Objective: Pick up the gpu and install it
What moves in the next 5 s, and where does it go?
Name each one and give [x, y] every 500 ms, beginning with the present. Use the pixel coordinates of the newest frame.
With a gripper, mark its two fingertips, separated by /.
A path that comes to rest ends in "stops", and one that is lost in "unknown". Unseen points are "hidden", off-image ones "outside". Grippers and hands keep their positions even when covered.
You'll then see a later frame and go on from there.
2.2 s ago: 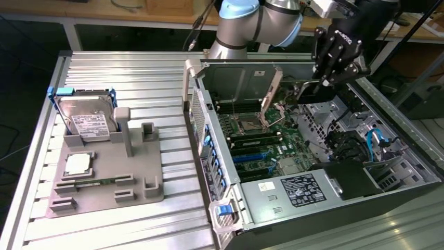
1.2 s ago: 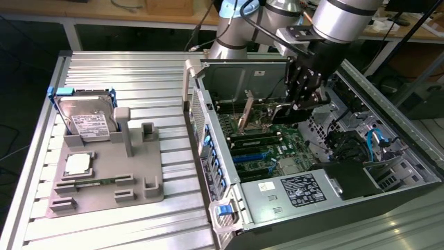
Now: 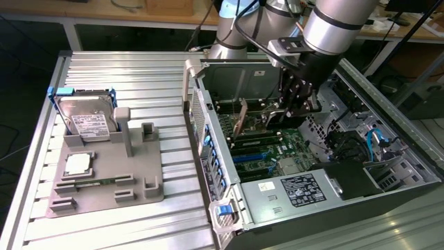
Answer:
graphics card with metal bracket: [270, 121] [268, 124] [265, 128] [263, 131] [261, 134] [260, 137] [258, 139] [258, 141] [258, 144] [257, 146] [256, 147]
gripper: [280, 114]/[283, 120] [279, 117]/[282, 122] [278, 120]/[280, 126] [275, 123]/[278, 129] [267, 126]/[270, 132] [267, 129]/[269, 135] [266, 131]/[269, 137] [266, 134]/[269, 140] [267, 136]/[270, 143] stops

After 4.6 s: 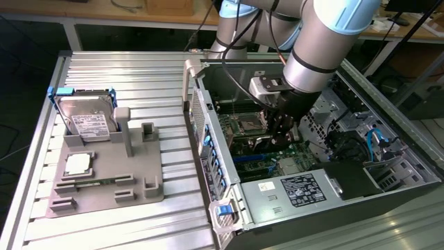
gripper: [267, 138]/[270, 145] [264, 139]/[267, 146] [263, 140]/[265, 146] [260, 141]/[263, 147] [260, 142]/[262, 148] stops

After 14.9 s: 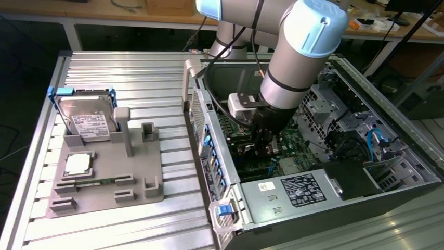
gripper: [250, 149]/[252, 156] [250, 149]/[252, 156] [249, 149]/[252, 156] [250, 147]/[253, 156] [252, 143]/[255, 152] [254, 139]/[257, 148] [255, 136]/[258, 145] [256, 138]/[258, 142] stops

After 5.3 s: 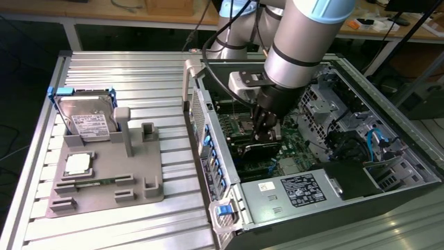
gripper: [254, 140]/[254, 140] [245, 141]/[245, 141] [238, 142]/[238, 142] [236, 143]/[236, 143] [235, 146]/[235, 146] [234, 147]/[234, 147] [234, 147]/[234, 147] [236, 144]/[236, 144] [237, 142]/[237, 142] [235, 142]/[235, 142] [232, 141]/[233, 142]

